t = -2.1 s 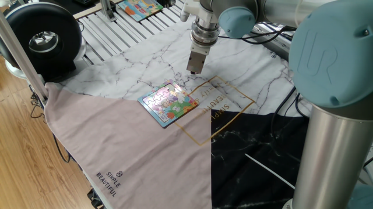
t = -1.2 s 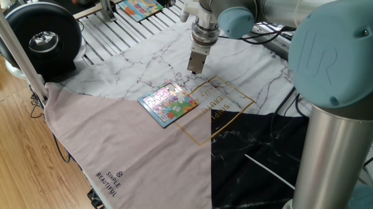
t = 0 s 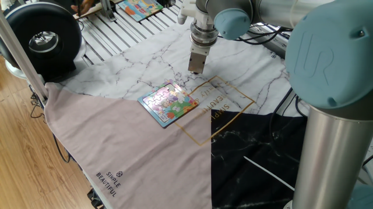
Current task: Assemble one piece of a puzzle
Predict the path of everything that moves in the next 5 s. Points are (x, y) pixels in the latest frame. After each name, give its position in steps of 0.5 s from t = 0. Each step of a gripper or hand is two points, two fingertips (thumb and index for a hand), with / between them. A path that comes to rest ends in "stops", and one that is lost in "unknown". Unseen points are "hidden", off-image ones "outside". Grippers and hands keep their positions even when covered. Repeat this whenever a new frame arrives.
dark smartphone: (78, 7) (80, 7) (85, 12) (87, 23) (90, 26) stops
human hand: (73, 8)/(80, 13) (76, 10)/(84, 15) (78, 9)/(91, 20) (78, 12)/(93, 20) (81, 23)/(98, 23) (73, 12)/(94, 17) outside outside outside outside outside

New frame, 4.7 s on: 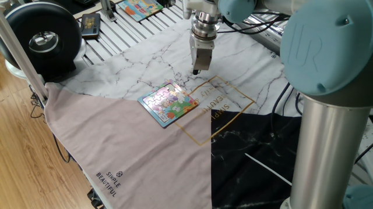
gripper: (194, 71)/(193, 63) (197, 73)/(195, 64) (198, 72)/(195, 63) (200, 75)/(196, 63) (203, 73)/(201, 64) (205, 71)/(202, 63) (203, 71)/(199, 62) (201, 70)/(197, 62) (199, 70)/(195, 62) stops

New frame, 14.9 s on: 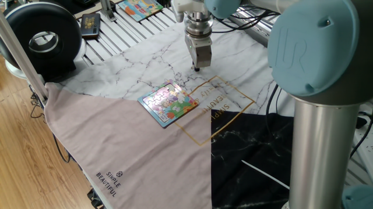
small jigsaw puzzle piece: (195, 68) (193, 67) (184, 71) (176, 77) (173, 82) (173, 85) (174, 86) (176, 85) (177, 84) (180, 84) (183, 84)
gripper: (196, 67)/(195, 63) (193, 66)/(192, 62) (183, 70)/(182, 66) (176, 75)/(175, 71) (171, 79)/(171, 75) (171, 83)/(170, 79) (173, 81)/(173, 78) (176, 81)/(175, 77) (178, 79)/(178, 77) (181, 78)/(180, 77) (184, 78)/(183, 76)

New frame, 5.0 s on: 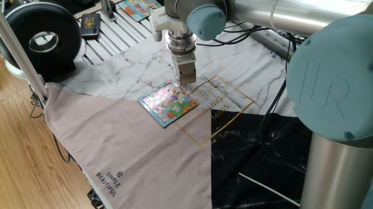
small jigsaw puzzle piece: (183, 84) (178, 87) (173, 91) stops
gripper: (184, 78)/(183, 76) (177, 80)/(177, 78) (171, 83)/(170, 82) (168, 85)/(168, 83) stops

